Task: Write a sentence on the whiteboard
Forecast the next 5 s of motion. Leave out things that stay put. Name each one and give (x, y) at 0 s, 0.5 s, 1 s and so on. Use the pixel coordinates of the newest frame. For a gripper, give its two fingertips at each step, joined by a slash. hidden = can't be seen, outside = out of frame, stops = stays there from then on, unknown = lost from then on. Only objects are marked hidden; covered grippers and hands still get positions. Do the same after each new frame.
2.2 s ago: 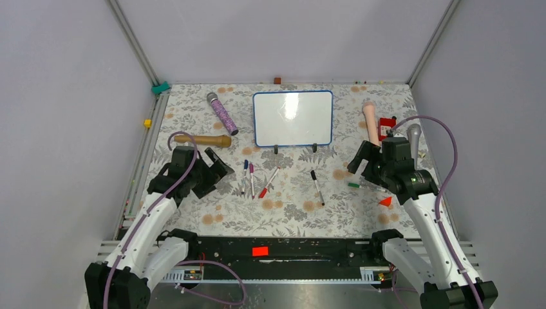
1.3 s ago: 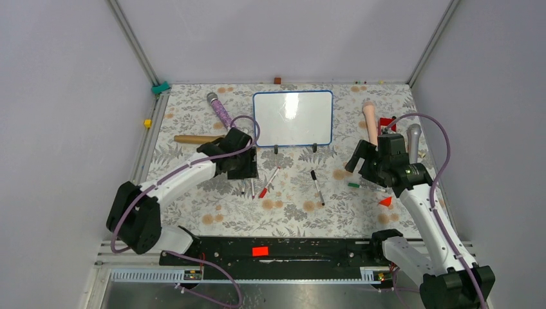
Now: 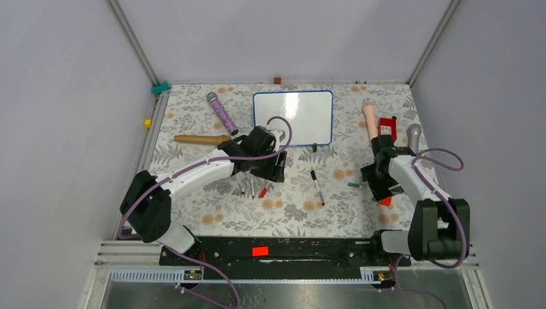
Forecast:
white marker with green tip: (369, 187) (369, 187) (371, 180) (366, 163) (344, 136) (329, 122) (327, 123) (318, 131) (296, 162) (295, 171) (296, 179)
green marker cap: (353, 185) (353, 185) (355, 181) (352, 170) (334, 151) (321, 140) (319, 142) (308, 149) (281, 176) (280, 180) hidden
robot's left gripper: (270, 176)/(283, 180) (265, 175)/(278, 180) (265, 171)/(278, 177) (276, 170)/(290, 177) (300, 158)/(312, 166) (313, 153)/(323, 158) (323, 147)/(325, 147) (308, 155)/(309, 156) (281, 180)/(282, 182) (279, 187)/(280, 189) (280, 190)/(280, 192)
robot's right gripper: (365, 181)/(375, 199) (369, 175)/(372, 190) (369, 185)/(370, 185) (367, 163)/(367, 163) (340, 137)/(340, 137) (326, 123)/(326, 123) (325, 124)/(325, 124) (316, 125)/(326, 130) (304, 143)/(312, 145) (290, 168)/(296, 167) (289, 179)/(295, 178)

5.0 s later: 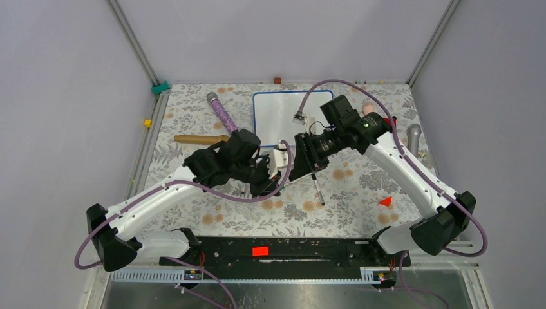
robot's left gripper: (280, 190)/(280, 192) (280, 190)/(280, 192) (279, 191)/(279, 193) (273, 188)/(274, 190) (263, 190)/(264, 192) (285, 189)/(286, 190) (280, 185)/(286, 190) (269, 166)/(290, 178) (253, 161)/(276, 169) (239, 154)/(262, 157) (242, 152)/(264, 154)
robot's right gripper: (289, 179)/(295, 178) (290, 186)/(296, 184) (292, 185)/(294, 185) (306, 178)/(307, 178) (315, 176)/(317, 175) (333, 159)/(335, 159) (358, 159)/(361, 159) (360, 160)/(362, 161) (361, 172)/(363, 173) (363, 176)/(365, 177) (356, 176)/(359, 177)

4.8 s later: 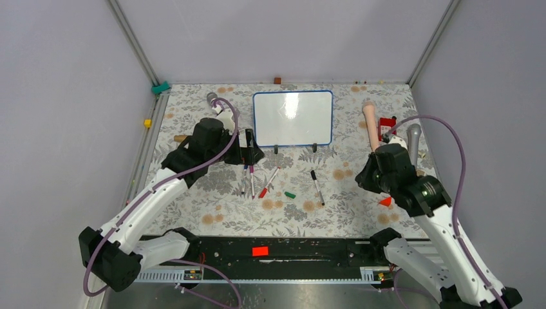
robot's left gripper: (241, 152)/(263, 154) (243, 146)/(265, 148) (241, 132)/(263, 130) (234, 114)/(254, 108) (232, 99)/(249, 90) (231, 77)/(243, 65) (231, 75)/(237, 62) (237, 80)/(241, 69) (257, 95)/(261, 85) (259, 97)/(262, 88) (262, 99)/(263, 94)
robot's right gripper: (357, 178)/(359, 178) (359, 173)/(362, 174) (356, 163)/(358, 163) (352, 153)/(354, 154) (342, 131)/(344, 131) (334, 98)/(336, 98) (328, 95)/(330, 95) (333, 89)/(334, 90) (347, 82)/(348, 84) (338, 91)/(338, 93) (330, 90)/(331, 92)

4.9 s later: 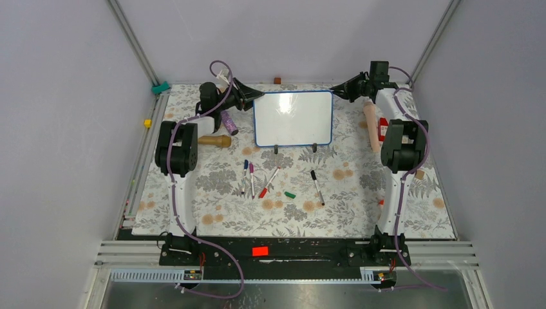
blue-framed whiteboard: (293, 118) (294, 119) (294, 127) (297, 138) stops
robot's left gripper: (262, 98)/(263, 93) (262, 102)/(263, 99) (262, 109)/(262, 107) (266, 118)/(266, 115) (265, 117)/(266, 112) (261, 121)/(268, 114) (261, 121)/(267, 115) (258, 121)/(266, 117) (248, 108)/(260, 107) (248, 101)/(255, 100) (253, 102)/(252, 105)
robot's right gripper: (331, 90)/(332, 91) (326, 102)/(326, 104) (325, 109)/(326, 111) (326, 123)/(327, 124) (333, 115)/(333, 116) (340, 110)/(340, 112) (343, 112)/(343, 113) (348, 111)/(349, 112) (353, 107)/(354, 109) (357, 110)/(358, 111) (360, 126)/(361, 127)

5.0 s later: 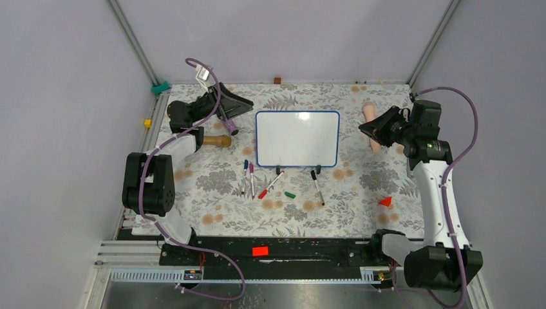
robot's left gripper: (252, 102)/(251, 105) (249, 109)/(248, 112) (249, 112)/(249, 115) (247, 109)/(247, 112) (248, 103)/(248, 105) (256, 104)/(255, 106) (264, 109)/(263, 110) (265, 111)/(265, 111) stops
robot's right gripper: (360, 127)/(362, 128) (361, 125)/(363, 127) (342, 104)/(344, 105) (323, 98)/(325, 98) (319, 96)/(321, 96) (310, 95)/(313, 95) (309, 96)/(311, 95) (305, 97)/(308, 97) (292, 105)/(294, 104) (289, 106)/(291, 106) (284, 102)/(287, 101)

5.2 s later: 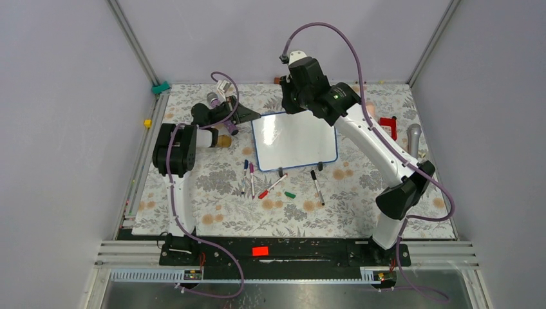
robot's right gripper: (283, 104)/(286, 103) (287, 110)/(289, 109) (287, 111)/(289, 110) (286, 116)/(288, 115) (280, 116)/(282, 115) (271, 130)/(273, 129) stops

